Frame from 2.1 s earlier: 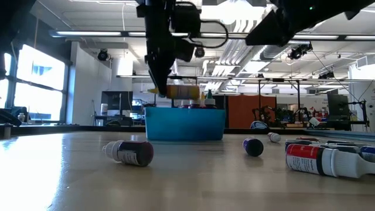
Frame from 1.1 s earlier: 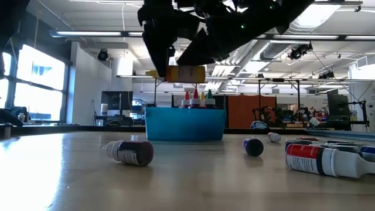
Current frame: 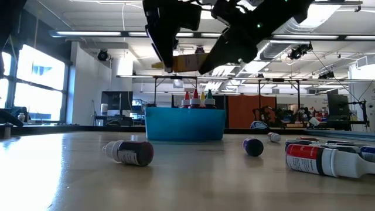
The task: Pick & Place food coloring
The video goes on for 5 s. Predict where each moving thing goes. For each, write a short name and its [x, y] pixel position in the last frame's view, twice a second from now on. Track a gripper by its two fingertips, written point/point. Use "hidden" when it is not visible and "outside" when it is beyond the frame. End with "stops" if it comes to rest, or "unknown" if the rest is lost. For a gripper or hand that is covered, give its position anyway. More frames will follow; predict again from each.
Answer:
orange food coloring bottle with yellow tip: [185, 63] [187, 57] [189, 52] [193, 50] [213, 37] [241, 2] hidden hidden [248, 6] [240, 17] [238, 22]
robot's left gripper: [169, 71]/[169, 68] [175, 62]/[175, 59] [174, 62]/[174, 59] [174, 63]/[174, 58] [166, 46]/[166, 41] [173, 0]/outside outside [220, 22]/[222, 16] [228, 11]/[230, 6] [220, 32]/[221, 28] [223, 15]/[223, 7]
robot's right gripper: [200, 73]/[201, 70] [196, 59]/[197, 59] [193, 52]/[193, 54] [194, 52]/[194, 54] [215, 44]/[215, 47] outside outside outside outside/[240, 4] [238, 19]/[236, 27] [238, 23]/[236, 30]

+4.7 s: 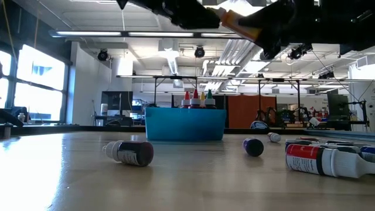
orange food coloring bottle with yellow tip: [238, 23] [238, 21] [238, 17] [238, 21] [212, 63] [207, 84] [210, 99] [213, 112] [215, 114] [216, 113] [220, 103]
robot's left gripper: [219, 26]/[220, 21] [223, 15]/[223, 8] [225, 10]/[225, 5] [224, 11]/[224, 9] [203, 52]/[204, 51] [203, 70]/[204, 69] [205, 87]/[206, 87] [212, 100]/[213, 101] [218, 101]/[220, 103] [218, 101]/[219, 103] [221, 90]/[223, 92]
robot's right gripper: [238, 22]/[236, 29] [238, 20]/[236, 28] [239, 15]/[237, 23] [239, 12]/[236, 22] [242, 5]/[242, 19] stops

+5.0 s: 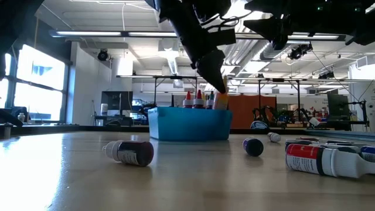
orange food coloring bottle with yellow tip: [220, 103] [221, 108] [221, 113] stops
small red bottle with white cap: [274, 137] [274, 137] [274, 137] [274, 137] [274, 137] [274, 137] [274, 137] [282, 137] [288, 137] [292, 138] [292, 138]
robot's left gripper: [221, 90]/[223, 92] [226, 90]/[230, 90] [222, 101]/[226, 103] [212, 94]/[215, 98] [183, 35]/[183, 33] [145, 32]/[145, 29] [138, 48]/[138, 46] stops
robot's right gripper: [244, 7]/[243, 21] [244, 7]/[243, 22] [244, 7]/[243, 21] [244, 7]/[243, 21] [238, 33]/[239, 44] [247, 86]/[258, 93] [263, 121]/[276, 124] [265, 131]/[279, 134] [270, 139]/[280, 141] [275, 102]/[272, 104] [293, 130]/[288, 129]

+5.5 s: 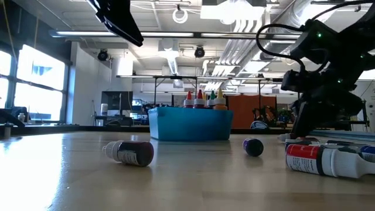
small red bottle with white cap: [292, 138] [264, 138] [236, 138] [238, 138] [237, 137] [237, 137] [235, 136] [192, 88] hidden hidden hidden
robot's right gripper: [293, 143]/[290, 142] [251, 98]/[251, 99] [215, 90]/[214, 91] [237, 130]/[240, 127] [235, 143]/[237, 141] [232, 142]/[236, 141] [231, 140]/[233, 141] [185, 88]/[187, 90] [188, 88]/[191, 88] [231, 47]/[214, 56] [259, 102]/[238, 103]

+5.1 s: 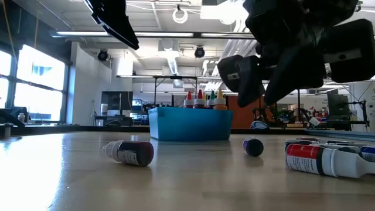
small dark bottle with purple label: [253, 147] [253, 147] [244, 146] [205, 118] hidden hidden hidden hidden hidden hidden hidden
dark maroon bottle with white cap: [129, 152] [129, 152] [129, 152] [129, 152] [129, 152] [129, 152] [129, 152] [129, 152] [129, 152] [129, 152] [142, 143]
robot's left gripper: [139, 48]/[138, 44] [141, 46]/[141, 41] [141, 46]/[141, 42] [141, 47]/[141, 42] [141, 47]/[140, 42] [140, 52]/[143, 46] [164, 74]/[164, 66] [170, 83]/[147, 74] [156, 128]/[124, 123] [154, 163]/[119, 165] [150, 165]/[138, 166]
robot's right gripper: [263, 103]/[241, 104] [261, 144]/[237, 141] [253, 166]/[235, 163] [202, 124]/[197, 123] [175, 92]/[177, 91] [168, 77]/[171, 73] [187, 25]/[191, 24] [198, 32]/[200, 32] [204, 40]/[208, 38] stops

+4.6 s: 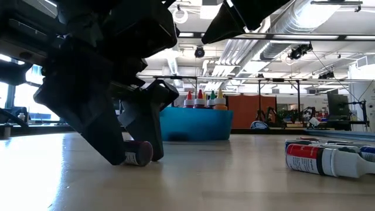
dark maroon bottle with white cap: [129, 152] [146, 141] [166, 94] [175, 84] hidden hidden hidden hidden hidden hidden hidden
slim dark bottle with red label: [308, 142] [308, 142] [308, 142] [308, 142] [308, 142] [308, 142] [308, 142] [309, 142] [247, 109] [201, 83] hidden
robot's left gripper: [156, 163]/[122, 166] [150, 162]/[144, 163] [175, 102]/[173, 104] [179, 103]/[179, 103] [178, 123]/[178, 125] [177, 93]/[175, 92] [172, 63]/[171, 61] [169, 62]/[169, 61] [157, 46]/[158, 44] [146, 25]/[147, 22] [135, 29]/[134, 27]
robot's right gripper: [204, 40]/[208, 40] [204, 40]/[208, 40] [222, 60]/[224, 58] [243, 76]/[243, 75] [241, 74]/[241, 74] [262, 89]/[251, 90] [319, 130]/[301, 127] [322, 160]/[305, 153] [293, 148]/[289, 147] [177, 73]/[178, 73] [170, 109]/[172, 108]

